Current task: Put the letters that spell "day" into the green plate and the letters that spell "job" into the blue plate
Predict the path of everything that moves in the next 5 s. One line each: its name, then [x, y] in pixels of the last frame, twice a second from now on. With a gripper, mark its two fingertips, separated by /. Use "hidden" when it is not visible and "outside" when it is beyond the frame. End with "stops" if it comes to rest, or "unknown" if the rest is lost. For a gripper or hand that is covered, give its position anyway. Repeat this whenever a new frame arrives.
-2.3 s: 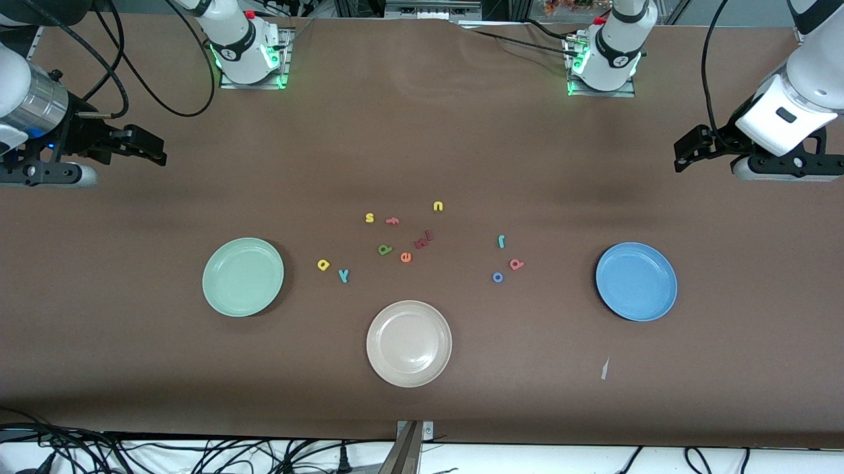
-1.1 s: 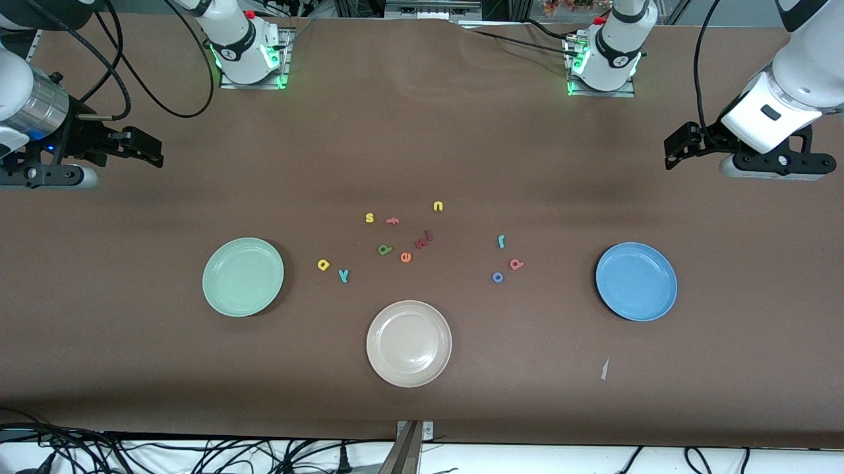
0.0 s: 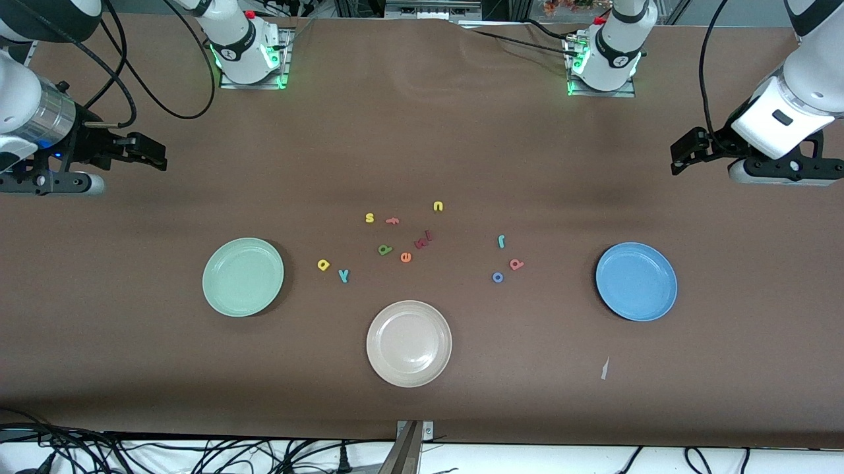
robot's left gripper: [674, 169]/[725, 171] [672, 171]/[724, 174] [682, 159]/[734, 160] [682, 163]/[734, 165] [682, 166]/[733, 167] [682, 166]/[734, 168] [682, 166]/[734, 168] [682, 166]/[734, 168] [682, 166]/[733, 168] [682, 167]/[734, 168] [690, 168]/[742, 169]

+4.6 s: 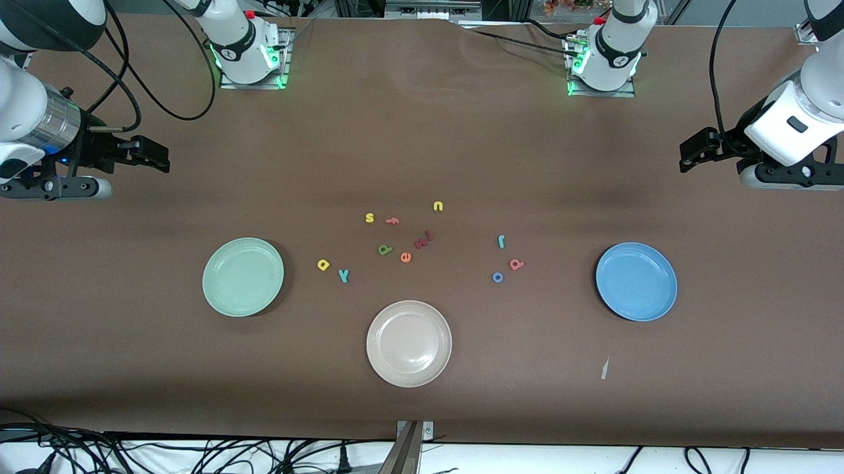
robot's left gripper: [682, 167]/[734, 168] [690, 168]/[742, 169] [690, 168]/[742, 169] [690, 168]/[742, 169] [679, 171]/[730, 173] [620, 182]/[666, 190] [566, 215]/[601, 236] [504, 232]/[531, 256] [505, 238]/[527, 262] [506, 252]/[525, 274] [510, 263]/[517, 270]
robot's right gripper: [116, 169]/[166, 168] [116, 169]/[166, 168] [116, 170]/[166, 168] [116, 170]/[166, 168] [115, 169]/[165, 167] [122, 169]/[171, 167] [127, 172]/[176, 170] [186, 208]/[230, 206] [255, 241]/[295, 242] [280, 252]/[315, 262] [294, 262]/[326, 275]

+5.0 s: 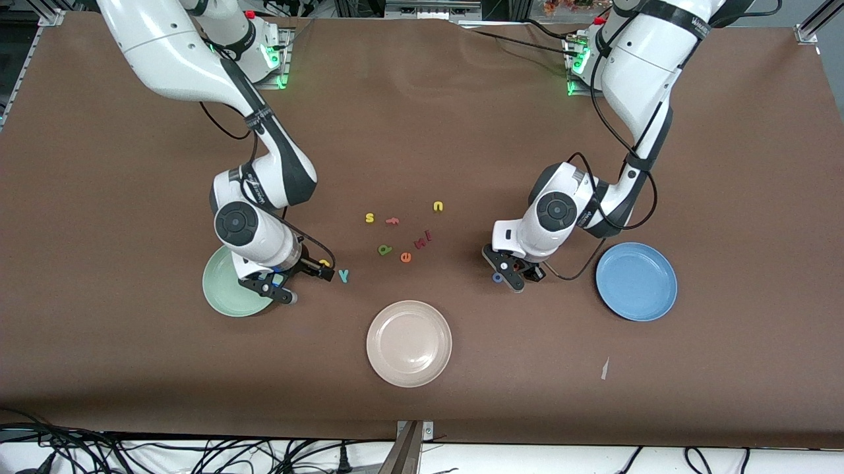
yellow letter d: [323, 265] hidden hidden hidden hidden hidden hidden hidden [236, 262] stops
robot's left gripper: [510, 263]/[517, 270] [539, 257]/[546, 266] [619, 262]/[624, 273] [616, 255]/[623, 277] [568, 236]/[587, 268] [501, 228]/[528, 249] [490, 230]/[514, 247] [499, 239]/[504, 243] [529, 238]/[533, 242] [618, 254]/[621, 259] [633, 249]/[640, 264]
robot's right gripper: [294, 263]/[326, 276] [309, 261]/[338, 276] [307, 262]/[334, 276] [312, 262]/[333, 273] [316, 264]/[330, 271] [316, 266]/[325, 270] [257, 269]/[268, 271] [245, 266]/[273, 269] [312, 262]/[342, 259] [323, 267]/[352, 262] [329, 272]/[356, 265]

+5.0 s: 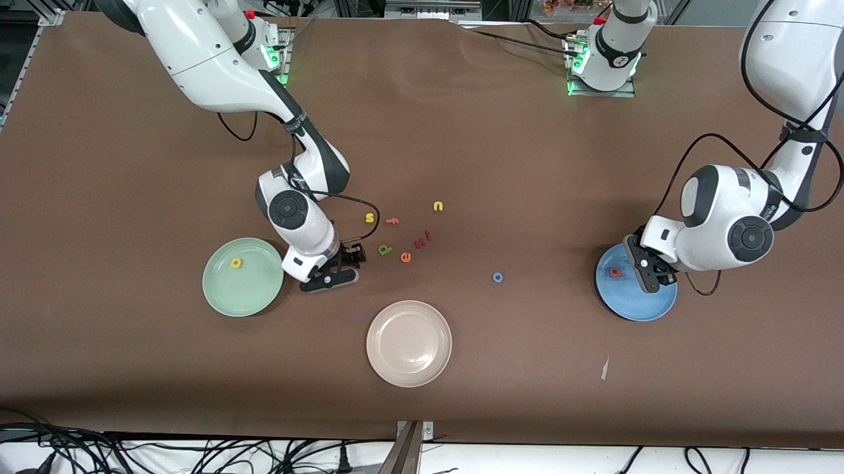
blue letter o: [497, 276] [497, 276] [497, 276] hidden hidden hidden hidden hidden hidden [625, 286] [625, 286]
robot's left gripper: [632, 248]/[639, 265] [588, 242]/[609, 273] [524, 255]/[550, 281] [490, 265]/[516, 288] [483, 265]/[506, 284] [493, 276]/[501, 283] [532, 275]/[540, 283] [609, 276]/[616, 285] [626, 264]/[642, 289] [628, 242]/[658, 271] [645, 220]/[691, 235]
robot's right gripper: [329, 272]/[357, 265] [333, 274]/[350, 270] [335, 274]/[349, 271] [335, 275]/[345, 273] [267, 277]/[277, 273] [230, 263]/[252, 256] [281, 251]/[308, 247] [347, 246]/[373, 244] [367, 250]/[393, 245] [374, 249]/[399, 244] [374, 251]/[396, 247]

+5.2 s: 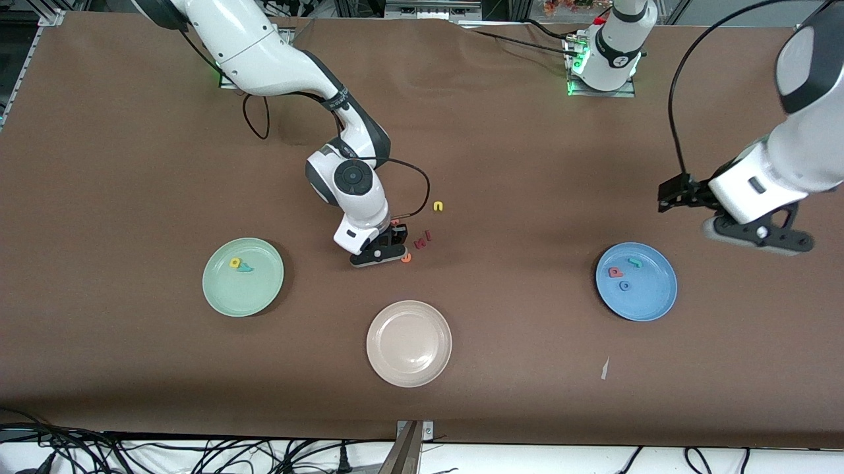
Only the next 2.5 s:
robot's left gripper: [661, 207]/[712, 218] [723, 187]/[774, 187] [714, 185]/[765, 187] [715, 185]/[766, 187] stops
robot's right gripper: [375, 252]/[393, 248] [375, 256]/[389, 252] [317, 270]/[333, 265] [214, 246]/[234, 239] [201, 241]/[243, 231] [131, 180]/[183, 177]

